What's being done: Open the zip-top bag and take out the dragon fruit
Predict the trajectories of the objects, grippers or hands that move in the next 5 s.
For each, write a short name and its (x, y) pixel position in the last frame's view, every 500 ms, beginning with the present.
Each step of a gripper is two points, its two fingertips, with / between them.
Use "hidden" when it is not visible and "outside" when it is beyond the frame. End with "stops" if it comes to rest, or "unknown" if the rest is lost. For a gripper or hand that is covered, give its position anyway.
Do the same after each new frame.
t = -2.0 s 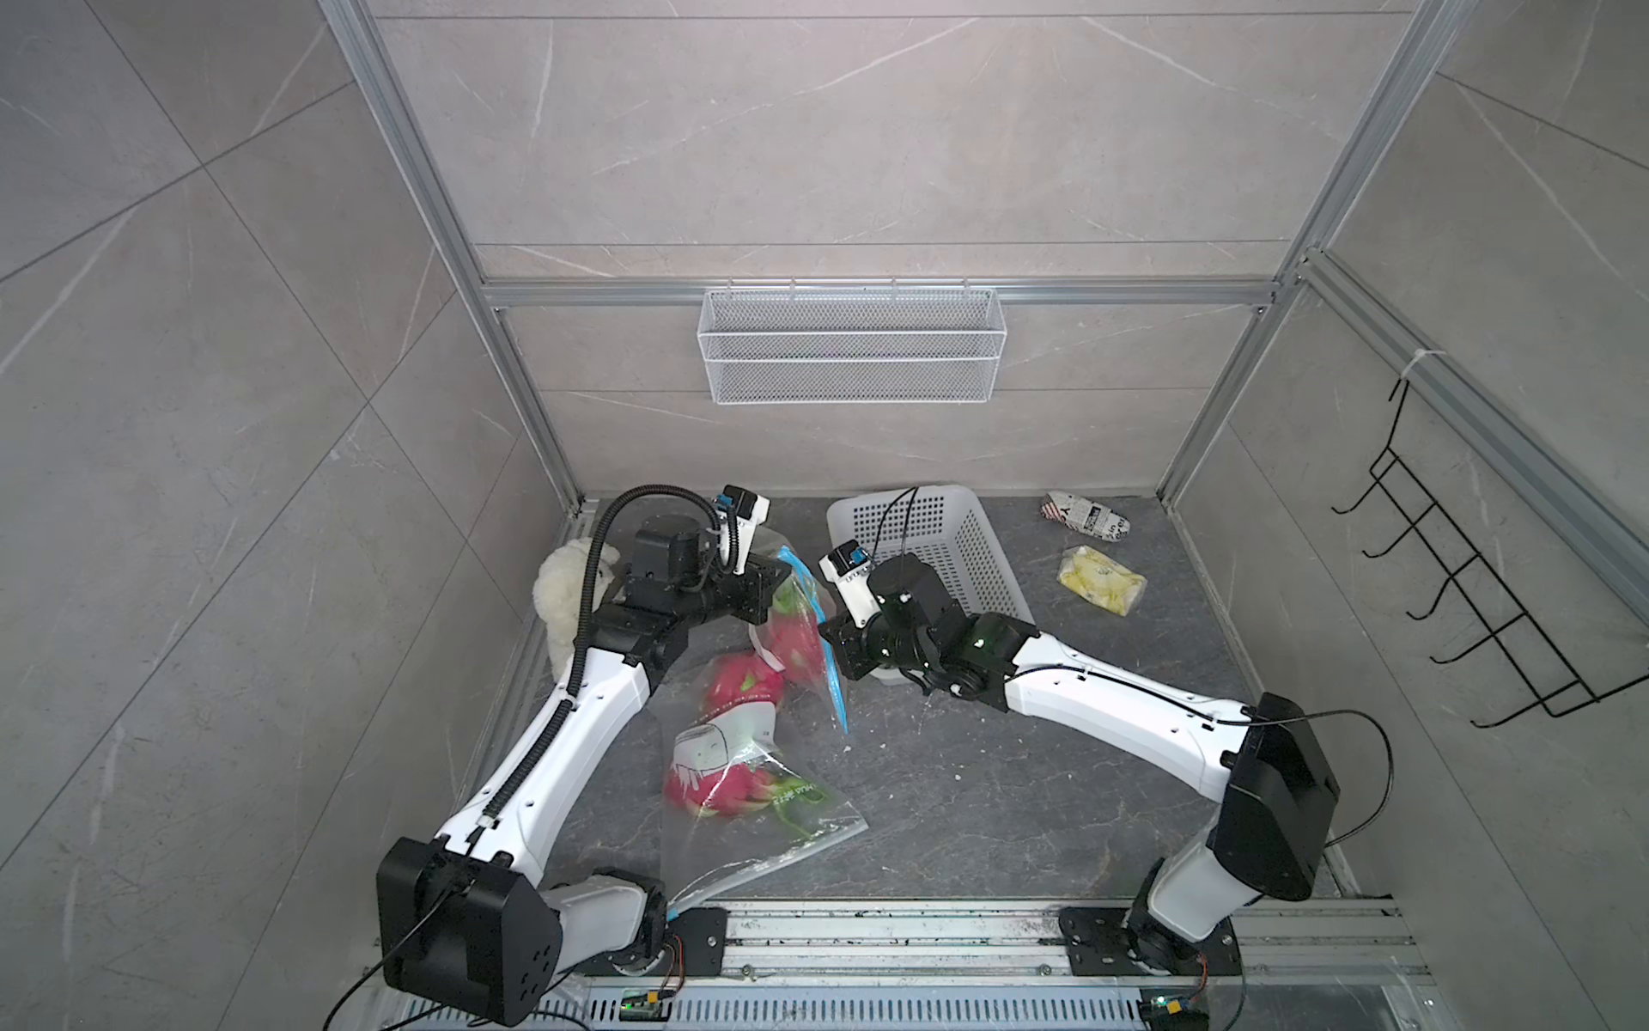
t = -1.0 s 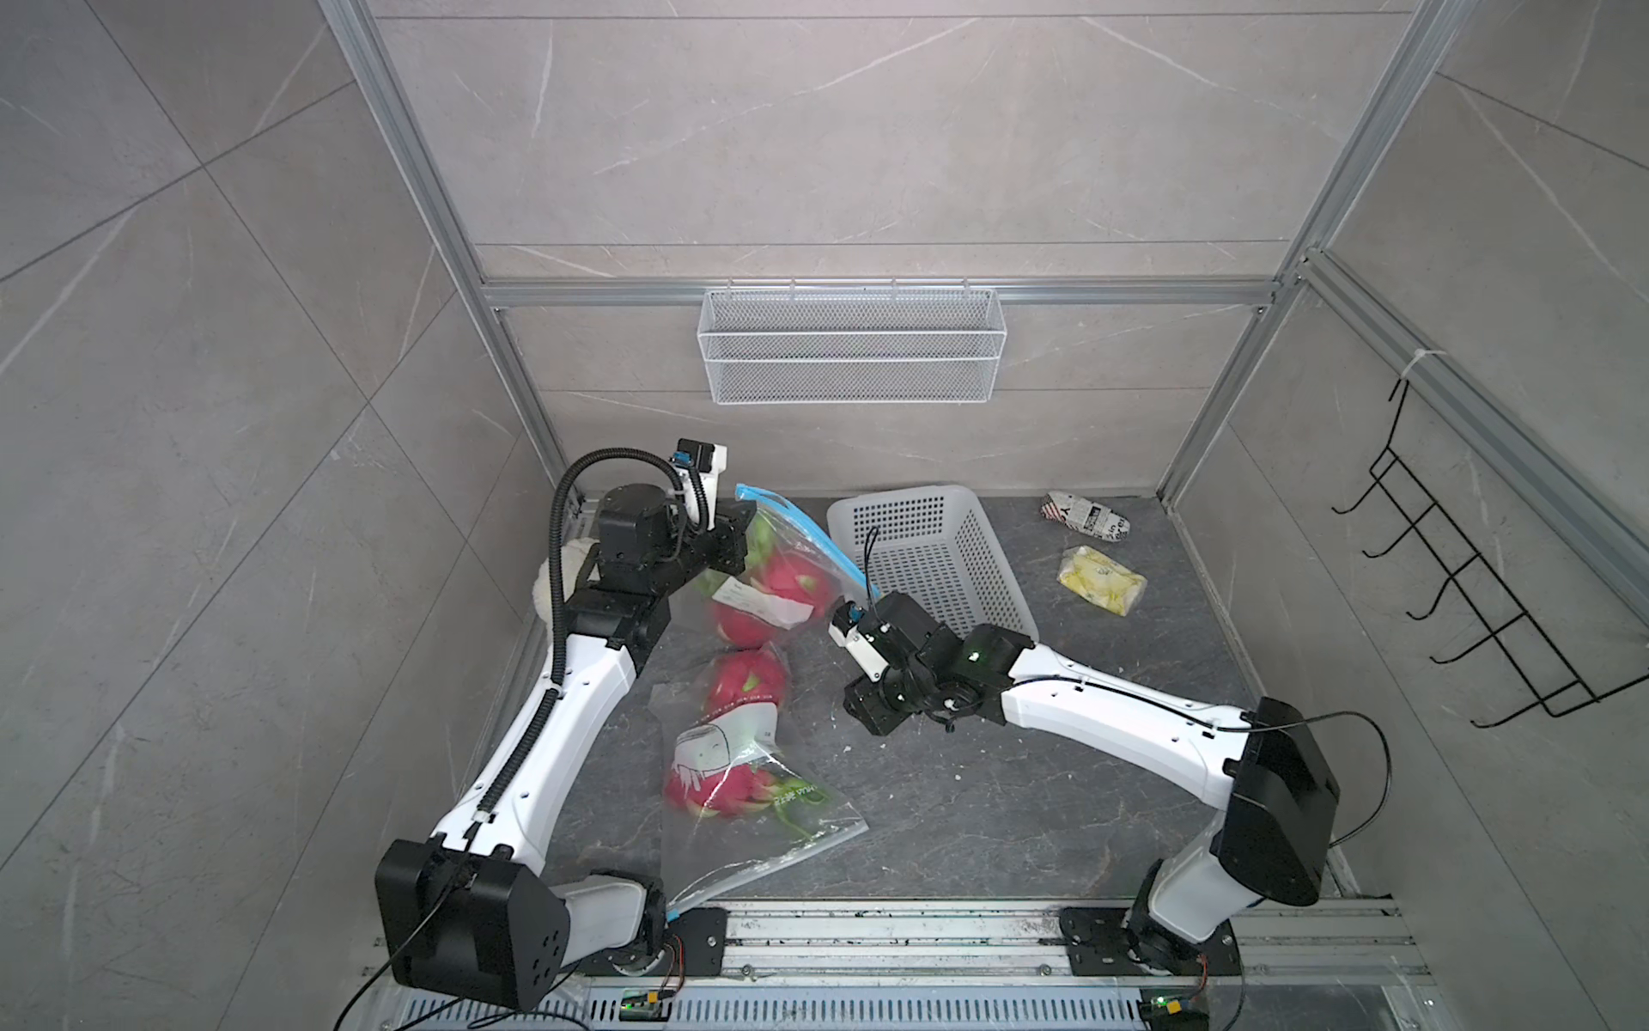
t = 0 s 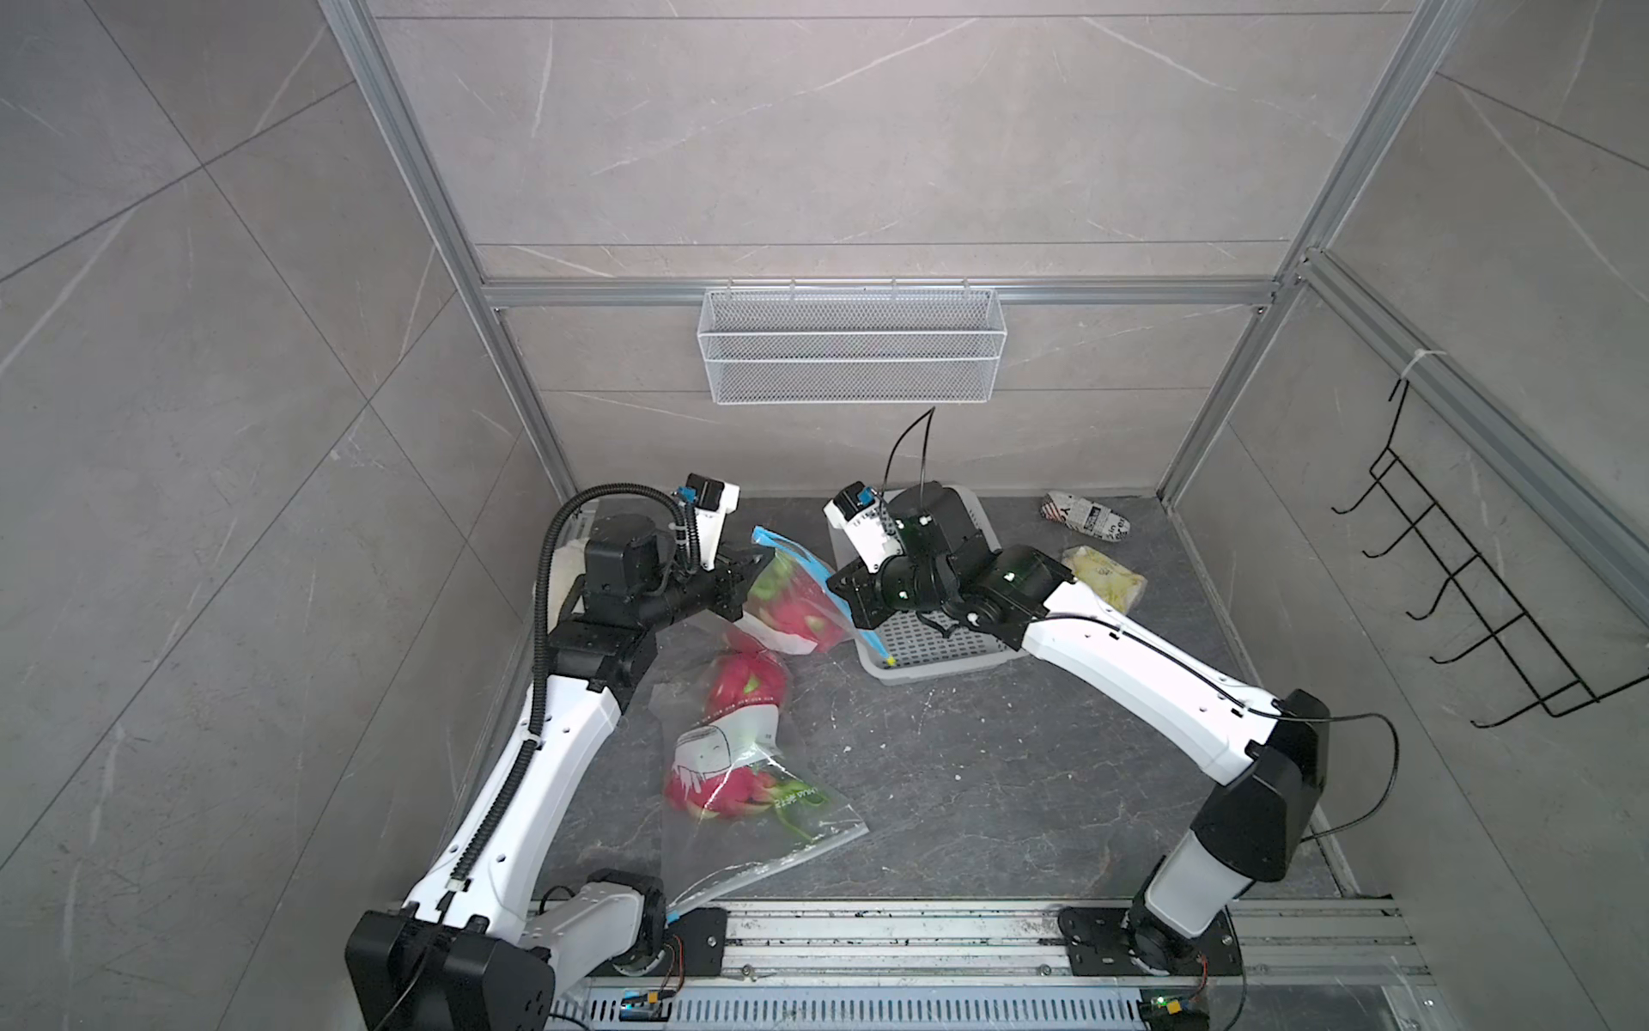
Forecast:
pink dragon fruit with green tips: (804, 606) (796, 616) (809, 616) (812, 624) (812, 628) (810, 631) (811, 626) (812, 629) (812, 639) (799, 637) (804, 628)
robot's left gripper: (773, 551)/(773, 551) (774, 555)/(775, 555) (779, 569)/(780, 570) (782, 584)/(783, 584) (785, 589)/(786, 590) (784, 574)/(785, 575) (787, 576)/(787, 577) (788, 580)/(789, 580) (787, 579)/(787, 579) (784, 563)/(785, 563) (788, 556)/(789, 556)
robot's right gripper: (830, 583)/(831, 582) (800, 596)/(803, 594) (817, 582)/(822, 579) (817, 575)/(819, 574) (820, 566)/(821, 565) (812, 610)/(822, 600) (832, 582)/(844, 574) (822, 576)/(824, 575) (802, 602)/(822, 587) (798, 624)/(818, 603) (805, 604)/(817, 595)

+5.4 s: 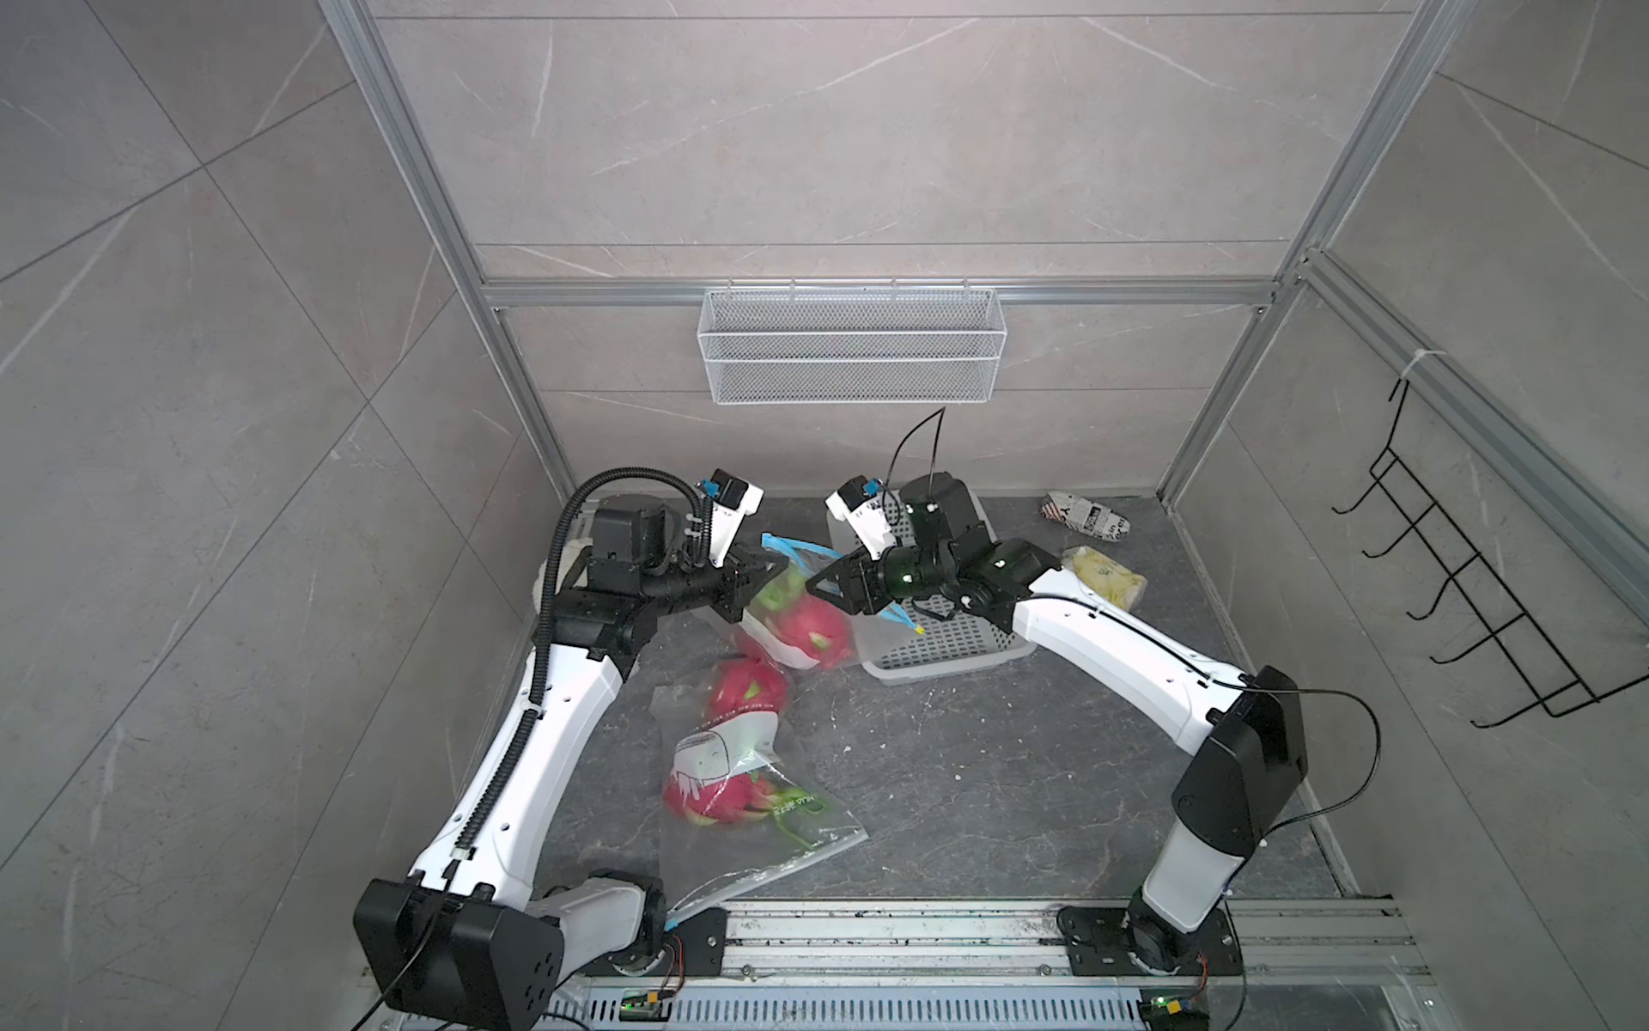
clear zip-top bag with blue zipper: (812, 608) (814, 608) (812, 610) (810, 611) (807, 613) (797, 613) (780, 613) (759, 618) (771, 618) (798, 617) (804, 619)
pink dragon fruit with green tips: (809, 621) (811, 619) (810, 623) (807, 629) (804, 635) (793, 633) (777, 627) (768, 625) (786, 628) (812, 633) (816, 634)
pink dragon fruit with green tips: (770, 631) (773, 631) (774, 632) (775, 633) (775, 634) (763, 634) (745, 633) (721, 635) (731, 637) (758, 634) (762, 629)
robot's left gripper: (786, 562)/(787, 563) (788, 566)/(789, 567) (787, 565)/(788, 566) (786, 559)/(787, 559) (785, 558)/(785, 558) (784, 558)/(785, 558) (784, 562)/(785, 562) (781, 564)/(782, 565) (786, 554)/(787, 555) (748, 541)/(800, 558) (728, 603)/(757, 586)
robot's right gripper: (808, 586)/(828, 575) (818, 567)/(830, 562) (817, 584)/(818, 584) (796, 602)/(802, 598) (791, 616)/(796, 613) (774, 604)/(793, 591) (766, 614)/(788, 587) (751, 603)/(753, 599) (773, 599)/(775, 598) (815, 605)/(816, 605) (816, 608)/(817, 608)

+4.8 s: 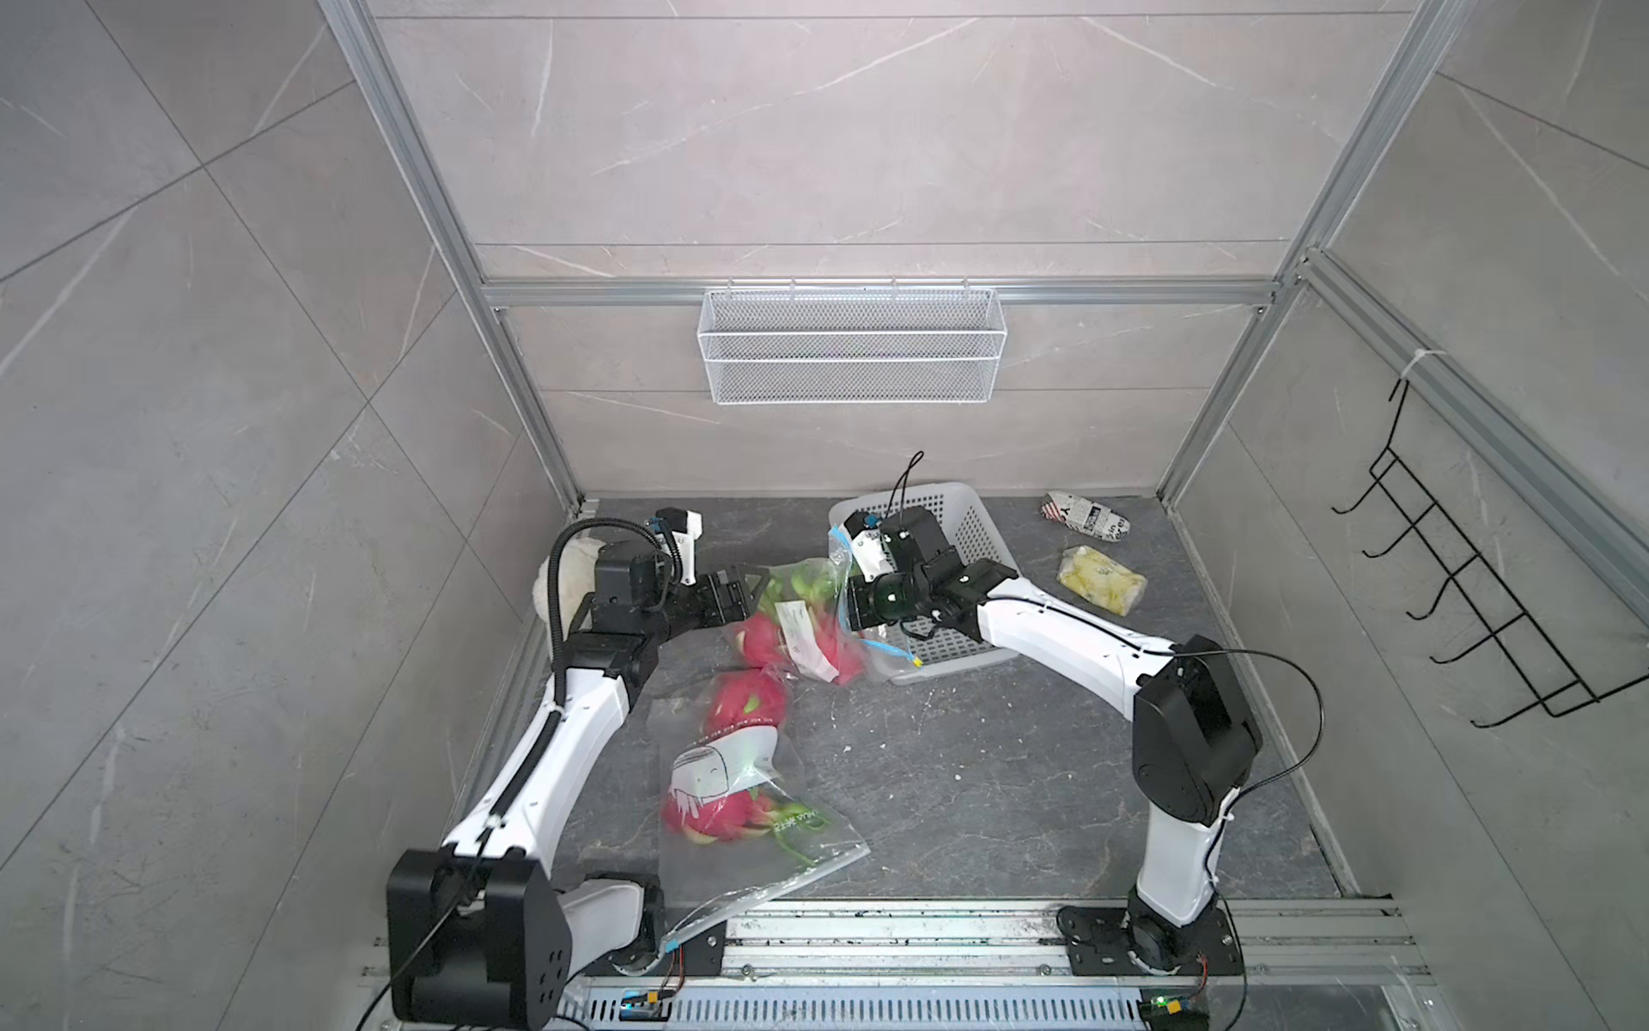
clear zip-top bag with blue zipper: (807, 619) (802, 619) (789, 616) (772, 614) (787, 613) (801, 613) (804, 613) (808, 611) (813, 608) (819, 603) (822, 592)
pink dragon fruit with green tips: (819, 634) (812, 634) (804, 629) (789, 626) (806, 625) (823, 625) (828, 625) (835, 622) (860, 613) (892, 601) (906, 582)
robot's left gripper: (723, 583)/(768, 575) (738, 600)/(757, 585) (749, 599)/(762, 587) (751, 603)/(763, 590) (720, 592)/(748, 567) (715, 591)/(739, 565) (727, 582)/(738, 569) (729, 575)/(730, 574) stops
robot's right gripper: (825, 607)/(827, 607) (805, 610)/(813, 608) (779, 609)/(802, 602) (786, 602)/(787, 601) (811, 602)/(812, 602) (830, 599)/(832, 599) (826, 601)/(827, 601) (835, 601)/(836, 600) (879, 590)/(881, 590) (907, 585)/(909, 585) (922, 567)/(924, 566)

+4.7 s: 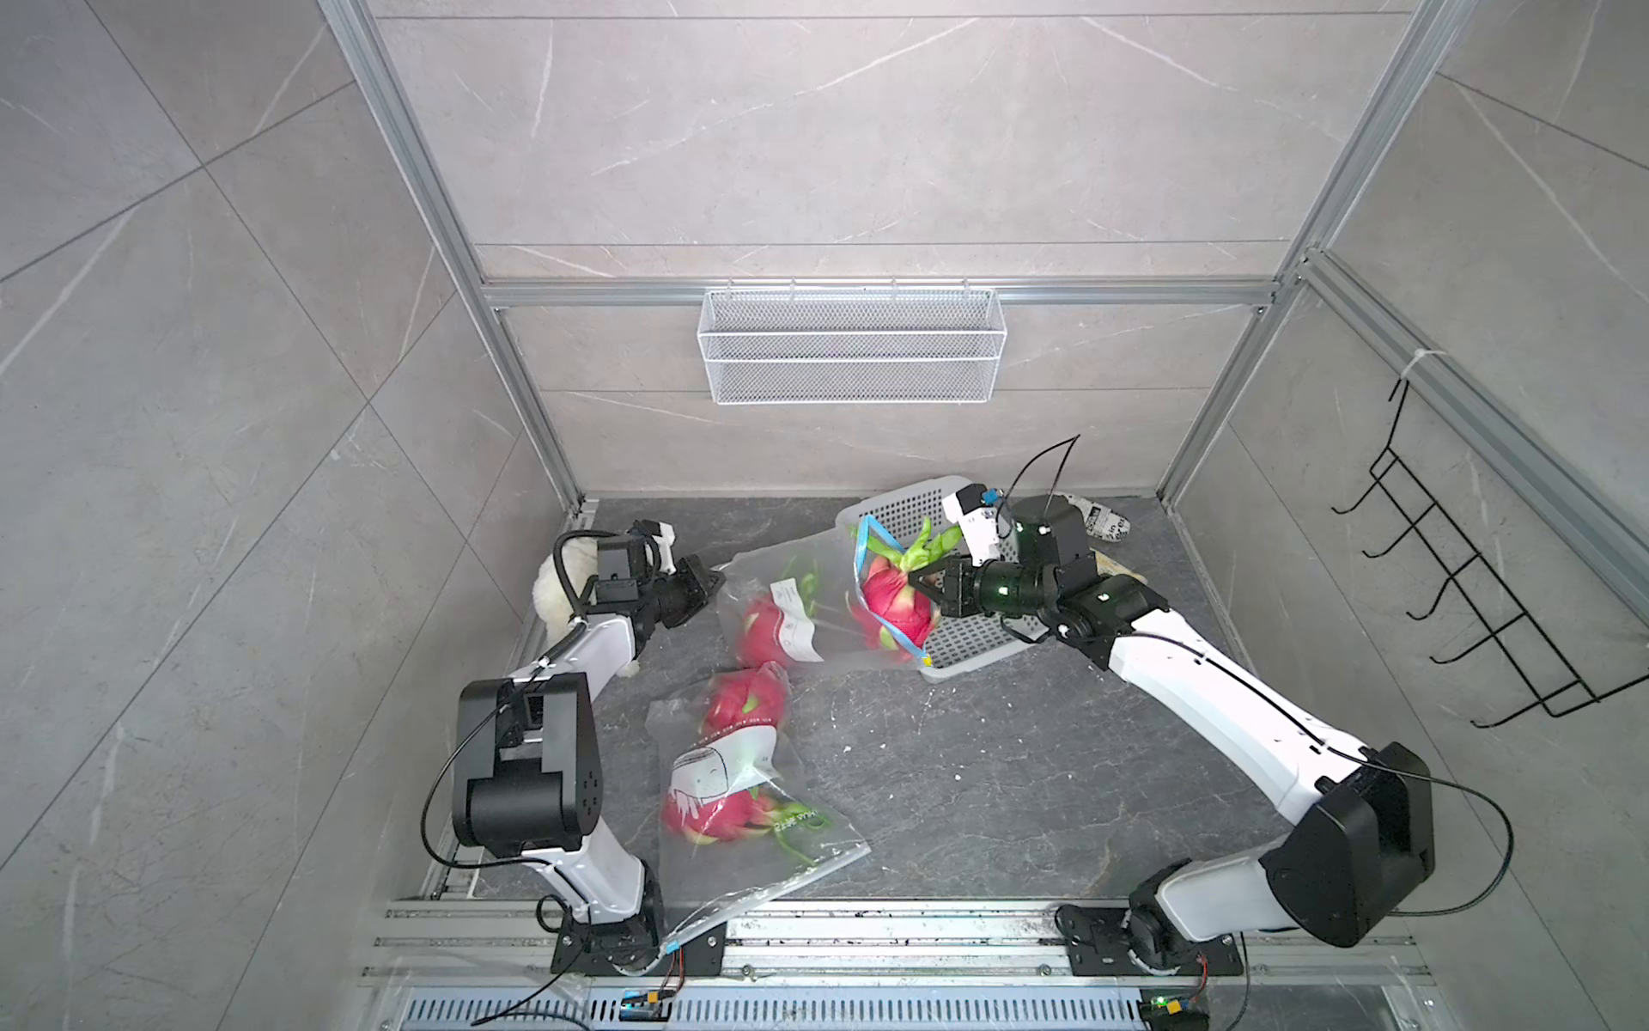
pink dragon fruit with green tips: (899, 595) (912, 570) (910, 534) (934, 509) (956, 490) (961, 525) (949, 531) (943, 528) stops
robot's right gripper: (912, 578)/(913, 577) (932, 556)/(934, 556) (936, 515)/(938, 516) (968, 479)/(970, 479) (981, 466)/(982, 467) (973, 508)/(975, 509) (956, 507)/(958, 507) (955, 499)/(985, 507) (950, 513)/(951, 513) (892, 555)/(892, 555) (854, 585)/(862, 584)

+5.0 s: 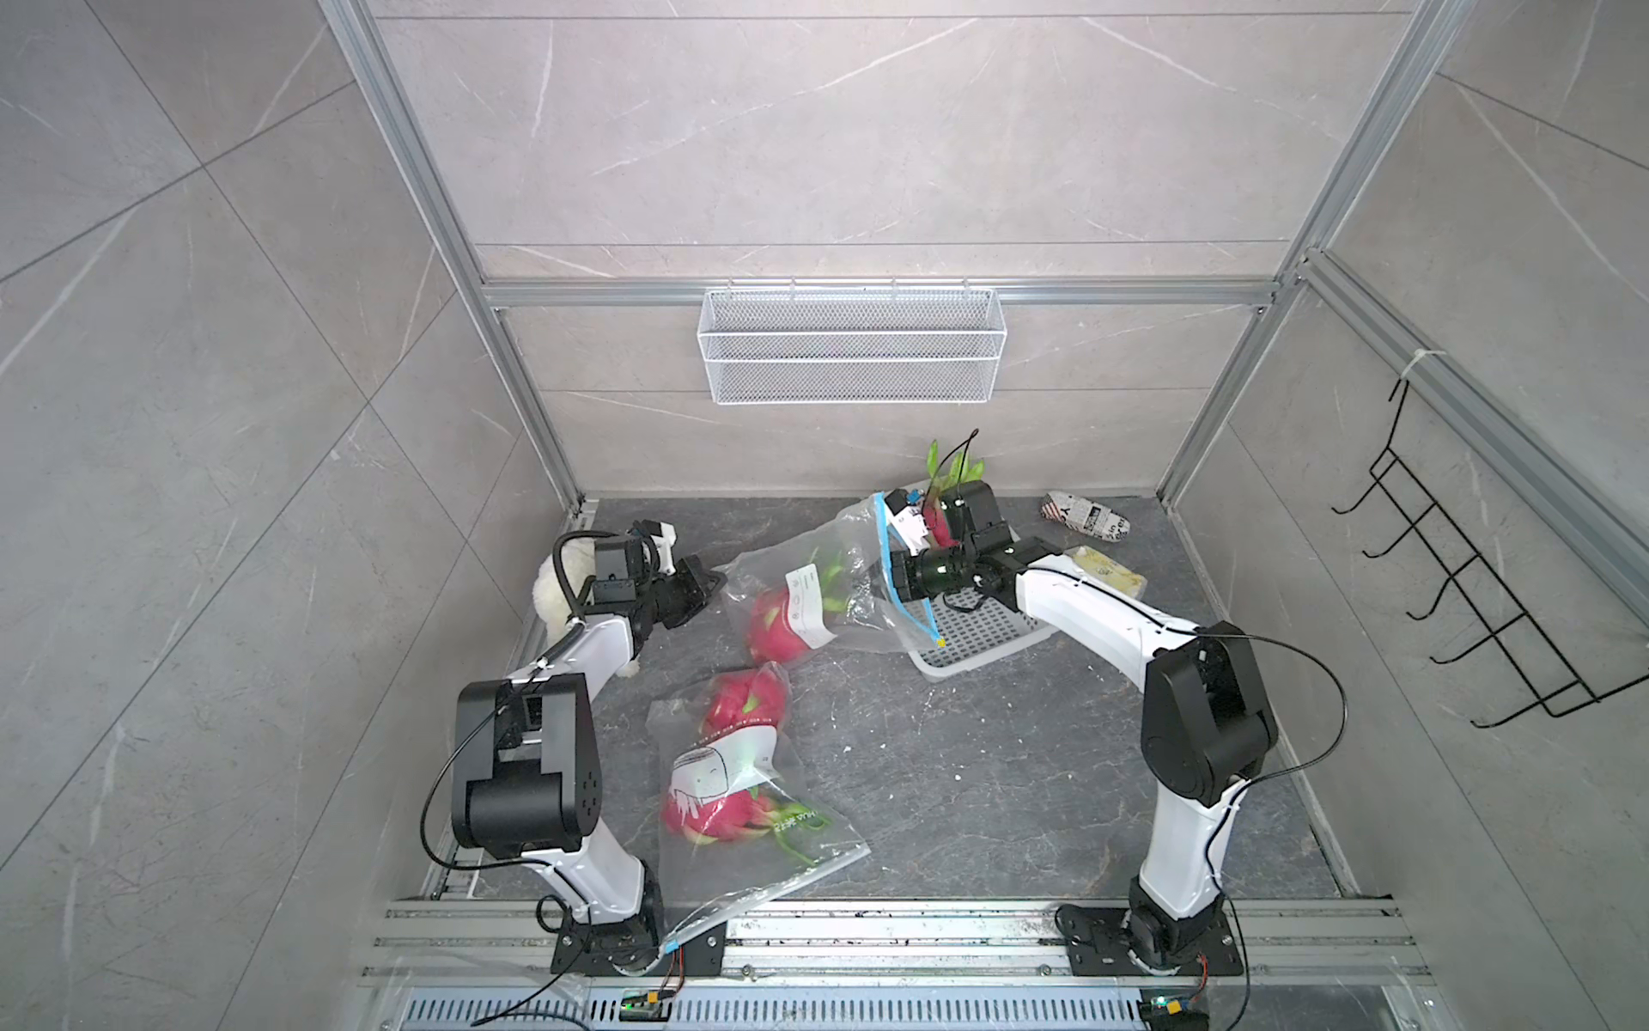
clear zip-top bag with blue zipper: (822, 583) (812, 590) (805, 592) stops
pink dragon fruit with green tips: (786, 616) (786, 619) (783, 619) (780, 619) (775, 620) (772, 621) (774, 619) (777, 617) (780, 604) (801, 592) (845, 578)
robot's left gripper: (724, 579)/(724, 578) (724, 579)/(725, 578) (725, 579)/(725, 578) (724, 581)/(724, 580) (699, 618)/(699, 617) (730, 610)/(731, 610) (748, 602)/(749, 601) (734, 603)/(735, 603) (718, 601)/(719, 600) (701, 606)/(702, 605) (698, 603)/(698, 602)
robot's right gripper: (854, 585)/(862, 584) (832, 586)/(848, 582) (829, 583)/(850, 580) (807, 596)/(829, 595) (811, 604)/(833, 603) (785, 594)/(811, 595) (782, 583)/(799, 588) (792, 588)/(800, 591) (799, 576)/(809, 579) (821, 582)/(825, 582) (877, 552)/(880, 551)

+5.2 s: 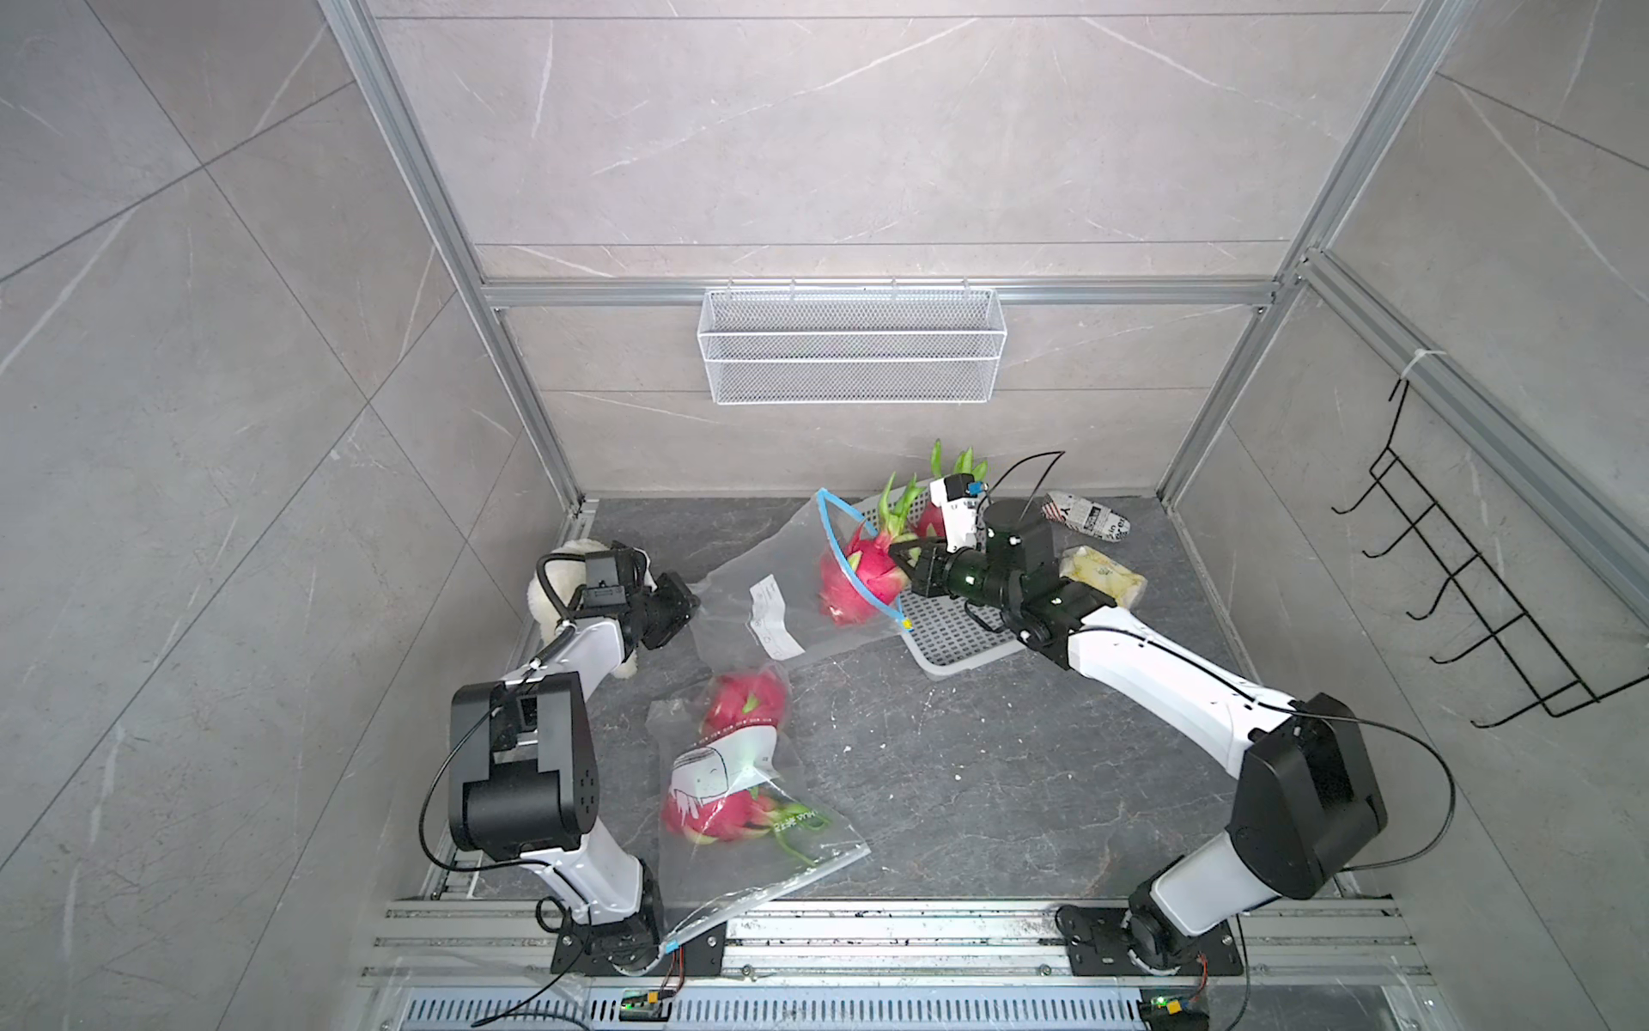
clear zip-top bag with blue zipper: (799, 588) (799, 582) (800, 580) (803, 580) (805, 580) (807, 580) (807, 580) (804, 574) (785, 570) (762, 568) (752, 567)
pink dragon fruit with green tips: (866, 570) (890, 553) (913, 543) (936, 538) (960, 533) (980, 572) (990, 577) stops
robot's left gripper: (697, 602)/(697, 601) (698, 602)/(698, 601) (700, 602)/(700, 601) (698, 602)/(699, 601) (698, 602)/(698, 601) (695, 600)/(696, 599) (694, 601)/(695, 601) (693, 594)/(694, 593) (671, 546)/(672, 545) (629, 562)/(653, 526) (663, 565)/(698, 523)
robot's right gripper: (892, 549)/(894, 549) (927, 537)/(929, 537) (927, 493)/(929, 494) (952, 442)/(954, 443) (997, 484)/(1000, 484) (1008, 562)/(1010, 563) (1012, 562)/(1015, 563) (1007, 548)/(1027, 550) (1010, 514)/(1071, 525) (1016, 515)/(1077, 528) (900, 633)/(948, 617)

